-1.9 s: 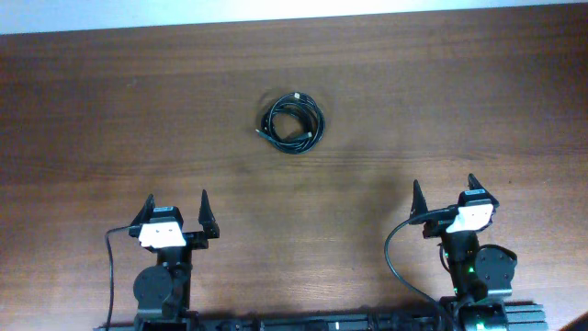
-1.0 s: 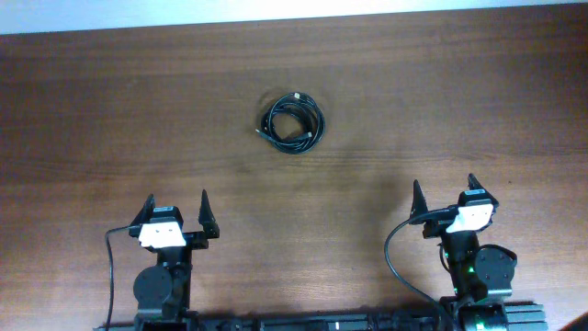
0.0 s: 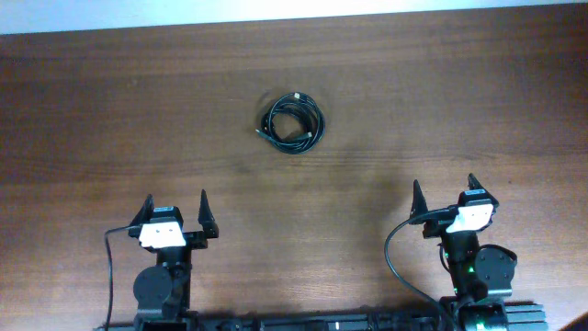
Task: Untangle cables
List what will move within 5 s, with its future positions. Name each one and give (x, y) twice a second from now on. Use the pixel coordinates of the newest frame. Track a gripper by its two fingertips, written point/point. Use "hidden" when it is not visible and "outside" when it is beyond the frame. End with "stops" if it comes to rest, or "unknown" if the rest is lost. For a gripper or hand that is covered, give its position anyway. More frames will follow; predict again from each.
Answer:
black cable with small plugs: (292, 123) (292, 123) (292, 123) (292, 123) (303, 112) (313, 101) (316, 90) (306, 80) (292, 68) (256, 51) (215, 42)
black cable with silver plugs: (292, 123) (292, 123) (292, 123) (292, 123) (301, 125) (310, 126) (312, 133) (305, 149) (300, 162) (304, 161) (308, 160)
long looped black cable: (292, 123) (292, 123) (292, 123) (292, 123) (300, 126) (308, 129) (305, 137) (288, 153) (274, 166) stops
left gripper: (150, 194)/(203, 189) (113, 174)/(186, 177) (207, 136)/(233, 141) (274, 107)/(271, 113) (288, 87)/(286, 93) (302, 67)/(300, 72) (311, 55)/(309, 60) outside outside outside (169, 21)/(166, 27)
right gripper: (415, 179)/(470, 174) (415, 179)/(470, 174) (395, 192)/(438, 178) (385, 211)/(414, 177) (383, 198)/(402, 180) (381, 185)/(390, 182) (372, 172)/(376, 178) (353, 158)/(357, 165) (345, 148)/(349, 157) (381, 154)/(386, 170) (408, 159)/(414, 181)

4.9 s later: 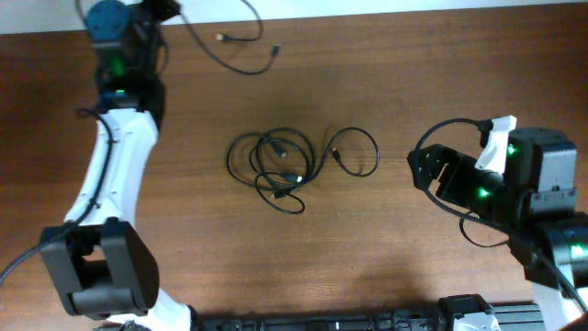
black cable with small plugs: (228, 37) (164, 64) (112, 87) (112, 88) (94, 70) (82, 63) (83, 70) stops
black cable with silver plugs: (308, 160) (308, 160) (308, 160) (308, 160) (308, 160) (308, 160) (308, 160) (308, 160) (319, 151) (339, 121) (290, 77)
long looped black cable: (274, 169) (274, 172) (274, 174) (274, 175) (274, 177) (274, 178) (274, 179) (274, 179) (274, 180) (296, 163) (321, 143)
left gripper: (179, 7)/(177, 13) (127, 74)/(122, 81) (83, 129)/(76, 138) (77, 140)/(71, 149) outside outside (156, 64)/(147, 78) (349, 131)/(336, 140) (349, 124)/(340, 130) (333, 64)/(326, 71) outside
right gripper: (410, 158)/(416, 181) (399, 165)/(408, 183) (390, 171)/(401, 184) (390, 173)/(401, 187) (390, 177)/(401, 191) (398, 158)/(407, 177) (429, 138)/(436, 157) (490, 140)/(498, 146) stops

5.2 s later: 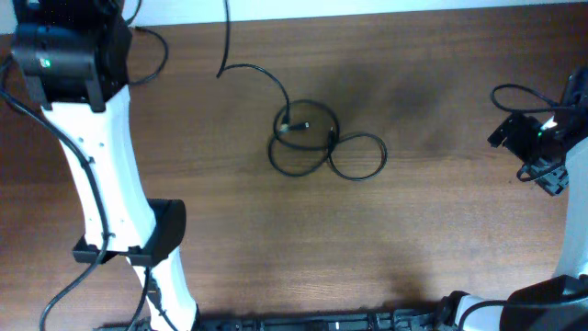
black cable with silver plugs: (250, 64) (94, 103) (71, 130) (62, 141) (62, 141) (62, 141) (63, 143) (66, 150) (65, 150) (63, 151) (61, 148)
left gripper: outside (28, 39)/(24, 44) outside outside (108, 112)/(94, 129) (82, 119)/(72, 135) (57, 125)/(55, 144) (68, 118)/(59, 148) (85, 122)/(70, 150) (81, 120)/(70, 149) (67, 115)/(60, 132)

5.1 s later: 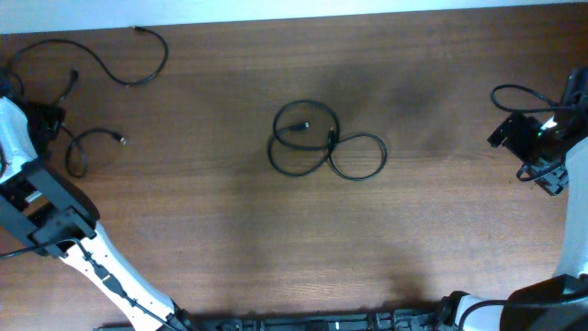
long looped black cable: (322, 143) (322, 143) (322, 143) (322, 143) (322, 143) (322, 143) (321, 141) (317, 137) (312, 138) (308, 141) (310, 145)
left gripper: (64, 114)/(58, 129) (71, 119)/(64, 130) (116, 57)/(105, 95) (307, 74)/(305, 101) (357, 129)/(341, 149) (357, 143)/(343, 160) (351, 141)/(341, 151) (344, 124)/(334, 130) (334, 123)/(324, 127) (326, 127)/(315, 131) (334, 129)/(321, 139)

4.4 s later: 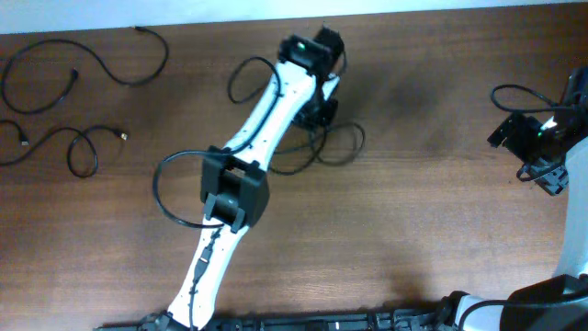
long looped black cable: (308, 141) (310, 144) (312, 147) (314, 151) (313, 149) (297, 136) (279, 126) (254, 125) (228, 124) (242, 143) (253, 162)
left gripper: (325, 127)/(314, 131) (333, 128)/(320, 138) (340, 130)/(326, 145) (347, 131)/(332, 152) (336, 148)/(326, 158) (310, 114)/(300, 121) (278, 85)/(269, 90) (227, 75)/(220, 82) (176, 66)/(172, 75) (229, 120)/(222, 125) (264, 153)/(250, 156)

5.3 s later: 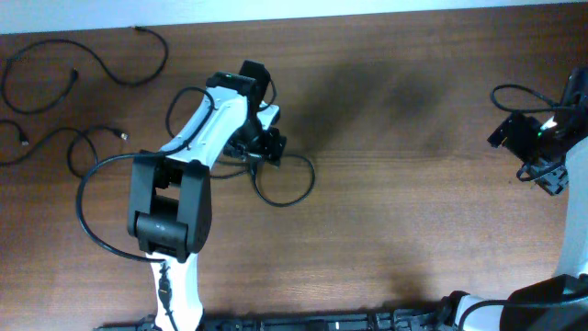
long looped black cable: (255, 166) (255, 166) (255, 166) (255, 163) (254, 147) (257, 152) (258, 153) (257, 159) (256, 163) (234, 149) (203, 133)
left gripper: (278, 162)/(257, 163) (275, 161)/(258, 163) (272, 161)/(258, 164) (270, 154)/(258, 158) (270, 122)/(259, 124) (279, 128)/(260, 127) (281, 148)/(263, 146) (278, 160)/(264, 159) (275, 161)/(264, 161) (221, 130)/(212, 133) (149, 91)/(141, 96)

